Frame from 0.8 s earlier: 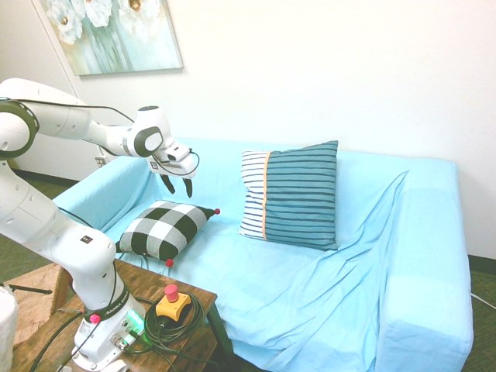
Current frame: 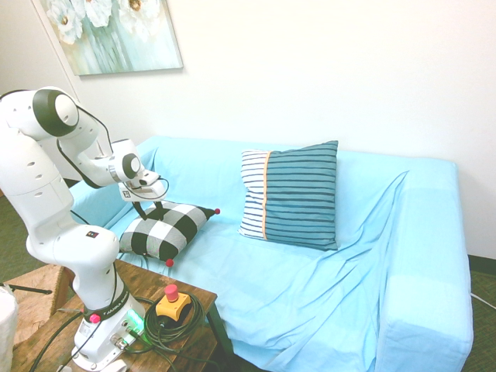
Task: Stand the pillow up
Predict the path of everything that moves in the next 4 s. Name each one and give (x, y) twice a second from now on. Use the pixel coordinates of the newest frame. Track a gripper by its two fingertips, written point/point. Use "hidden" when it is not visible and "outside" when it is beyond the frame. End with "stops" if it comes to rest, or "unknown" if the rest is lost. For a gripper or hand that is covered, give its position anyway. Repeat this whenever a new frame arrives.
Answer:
black and white checkered pillow: (164, 229) (160, 233) (163, 231) (165, 228) (168, 222) (172, 214) (184, 196) (195, 188) (197, 187)
gripper: (164, 218)/(149, 217) (153, 245)/(138, 245) (147, 250)/(133, 249) (146, 264)/(132, 262) (148, 263)/(135, 260) (161, 227)/(148, 225) (179, 189)/(167, 188) (192, 168)/(179, 167) (195, 169)/(183, 169)

